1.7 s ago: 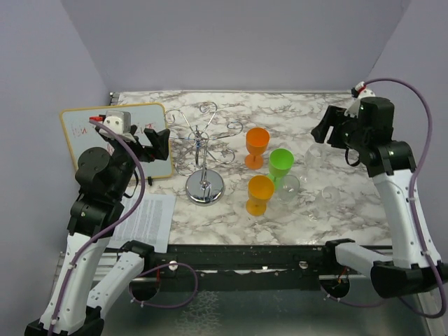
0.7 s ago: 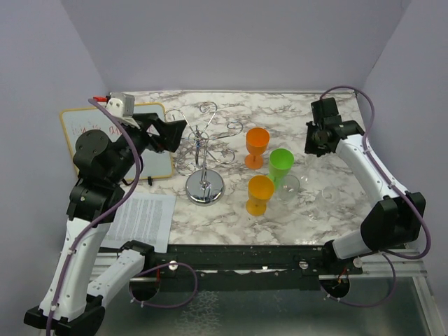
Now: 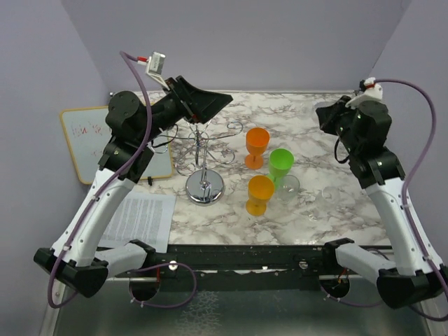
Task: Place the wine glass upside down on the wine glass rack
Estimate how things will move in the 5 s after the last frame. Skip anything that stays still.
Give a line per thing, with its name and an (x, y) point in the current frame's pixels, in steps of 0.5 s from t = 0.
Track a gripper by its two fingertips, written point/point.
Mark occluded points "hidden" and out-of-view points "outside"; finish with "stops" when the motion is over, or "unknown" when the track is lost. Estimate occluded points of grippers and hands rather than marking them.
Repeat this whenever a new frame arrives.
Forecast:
clear wine glass: (328, 113) (319, 87) (316, 82) (309, 84) (288, 80) (283, 84) (285, 94) (285, 97) (285, 96) (284, 100) (256, 99)
robot's left gripper: (216, 93)/(229, 94) (271, 94)/(283, 82) (303, 75)/(309, 63) (305, 69)/(305, 68) (285, 64)/(287, 65) (285, 72)/(286, 74) (292, 92)/(293, 94) (286, 91)/(289, 96) (287, 92)/(289, 95) (290, 93)/(291, 94) (275, 92)/(276, 92)
robot's right gripper: (321, 110)/(321, 110) (329, 96)/(329, 96) (335, 96)/(335, 96) (327, 99)/(327, 99) (326, 105)/(337, 102) (314, 80)/(327, 79) (292, 87)/(293, 88) (294, 89)/(294, 89) (295, 89)/(295, 89) (293, 91)/(292, 93) (297, 84)/(292, 100)

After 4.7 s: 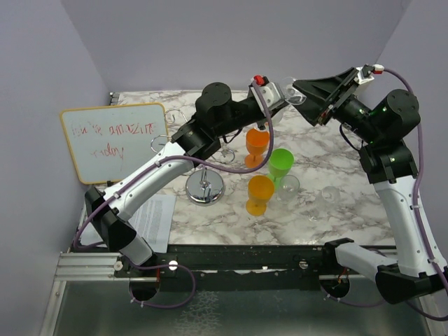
clear wine glass: (283, 102) (238, 97) (168, 92) hidden (143, 120) (160, 128) (167, 133) (174, 137) (178, 137) stops
robot's left gripper: (288, 98)/(289, 99) (245, 84)/(246, 84) (151, 77)/(152, 77) (112, 90)/(112, 90) (149, 104)/(150, 104) (165, 119)/(165, 119) (176, 129)/(176, 130) (184, 130)/(184, 130) (186, 123)/(186, 123) stops
robot's right gripper: (295, 84)/(290, 99) (303, 85)/(299, 99) (295, 91)/(294, 105) (294, 93)/(294, 105) (297, 95)/(298, 105) (301, 91)/(304, 101) (301, 91)/(304, 101) (300, 94)/(304, 103) (302, 95)/(306, 104) (286, 109)/(290, 118) (253, 128)/(258, 136)

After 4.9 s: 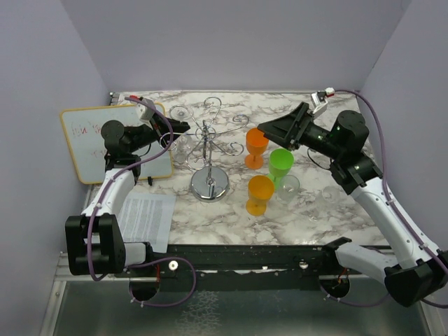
robot's left gripper: (189, 123)/(189, 124) (188, 123)/(189, 124) (188, 122)/(189, 122) (185, 114)/(185, 115) (182, 120)/(183, 120) (180, 125)/(188, 133) (166, 126)/(179, 134) (147, 138)/(165, 138) (119, 132)/(147, 123) (126, 110)/(158, 113) (152, 110)/(180, 119)
robot's right gripper: (260, 127)/(264, 134) (242, 118)/(247, 125) (244, 112)/(245, 114) (245, 114)/(245, 116) (246, 114)/(246, 116) (245, 115)/(248, 120) (245, 107)/(255, 118) (268, 105)/(281, 114) (275, 122)/(292, 128) (261, 130)/(271, 130) (269, 134)/(269, 134)

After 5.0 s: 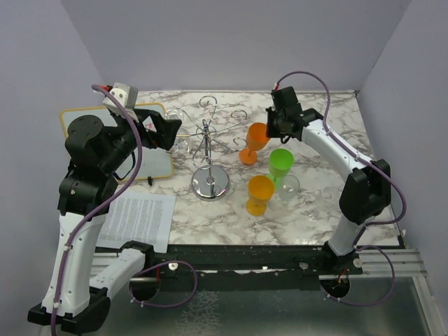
dark orange wine glass: (255, 142) (281, 110) (306, 100) (307, 96) (299, 94) (295, 95) (282, 82) (273, 73) (276, 88) (275, 92) (278, 89)
robot's left gripper: (151, 111)/(180, 120) (183, 75)/(201, 80) (234, 80)/(242, 75) (273, 91)/(282, 85) (271, 74)/(275, 69) (271, 70)/(273, 68) (267, 57)/(267, 57) (269, 49)/(269, 49) (282, 82)/(282, 83) (280, 86)/(280, 86) (274, 86)/(281, 99)
robot's right gripper: (269, 134)/(269, 134) (301, 110)/(301, 110) (330, 110)/(330, 110) (329, 108)/(329, 108) (314, 106)/(314, 106) (307, 108)/(307, 108) (304, 109)/(306, 111) (305, 113)/(313, 119) (288, 97)/(291, 96) (288, 90)/(288, 92) (291, 92)/(291, 92)

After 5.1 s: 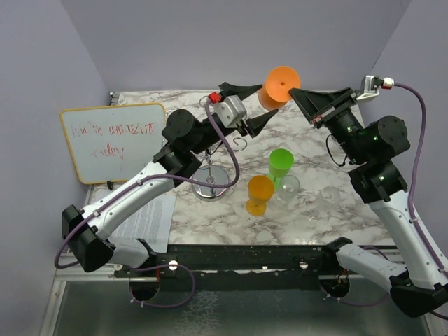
dark orange wine glass: (279, 88) (257, 81) (222, 85) (198, 99) (200, 107) (203, 112) (208, 113) (217, 108) (217, 106) (218, 121) (212, 118)
robot's left gripper: (262, 85)/(276, 106) (195, 86)/(223, 101) (148, 108)/(180, 112) (140, 112)/(172, 113) (139, 112)/(171, 112) (141, 111)/(174, 111) (142, 112)/(174, 112) (144, 113)/(176, 113) (144, 114)/(176, 114) (144, 114)/(176, 114) (155, 115)/(189, 120)
robot's right gripper: (293, 90)/(293, 90) (268, 78)/(268, 78) (227, 74)/(227, 74) (199, 90)/(199, 90) (200, 106)/(200, 106) (205, 102)/(205, 102) (209, 107)/(209, 107) (219, 100)/(219, 100) (215, 95)/(215, 95) (209, 94)/(217, 98) (223, 96)/(237, 98)

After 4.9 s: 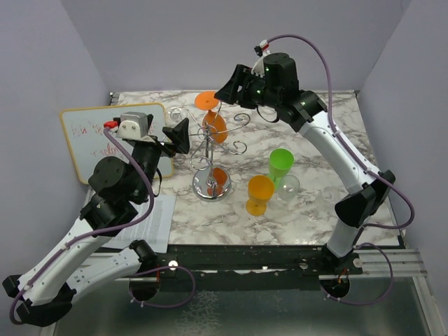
green wine glass: (279, 167) (279, 167) (279, 167) (277, 167) (283, 148) (311, 120) (335, 103) (326, 99) (321, 100) (319, 98) (313, 93)
robot's left gripper: (153, 115)/(186, 118) (167, 115)/(197, 133) (189, 125)/(215, 147) (194, 124)/(219, 145) (203, 116)/(227, 136) (241, 103)/(262, 111) (274, 100)/(286, 96) (293, 86)/(298, 78) (300, 82)/(304, 78) (302, 75)/(303, 75) (299, 68)/(299, 68)
robot's right gripper: (216, 96)/(229, 98) (280, 118)/(300, 119) (291, 159)/(308, 162) (289, 161)/(292, 162) (299, 146)/(299, 146) (333, 131)/(333, 131) (352, 121)/(352, 121) (343, 117)/(343, 117) (337, 117)/(337, 117) (335, 119)/(335, 119) (338, 127)/(341, 131)

